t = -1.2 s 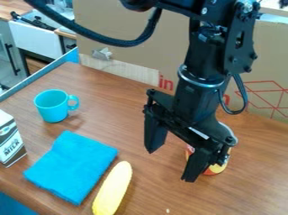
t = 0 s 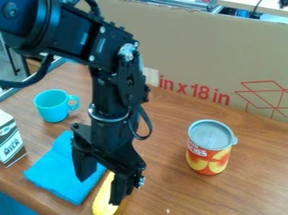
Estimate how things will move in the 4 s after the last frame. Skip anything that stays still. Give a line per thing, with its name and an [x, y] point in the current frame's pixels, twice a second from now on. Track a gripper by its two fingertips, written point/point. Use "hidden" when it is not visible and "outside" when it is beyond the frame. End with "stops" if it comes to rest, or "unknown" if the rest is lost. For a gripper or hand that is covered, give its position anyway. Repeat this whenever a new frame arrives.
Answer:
yellow toy corn cob: [112, 189] [115, 191] [117, 192] [114, 173] [107, 141] [102, 114] [104, 110] [105, 115] [110, 117]
black robot gripper: [84, 179]/[114, 203] [92, 187]/[120, 206] [100, 194]/[126, 209] [100, 179]/[124, 190] [95, 147]/[117, 156] [92, 121]/[111, 128] [94, 117]/[112, 123] [94, 119]/[113, 124] [93, 107]/[116, 113]

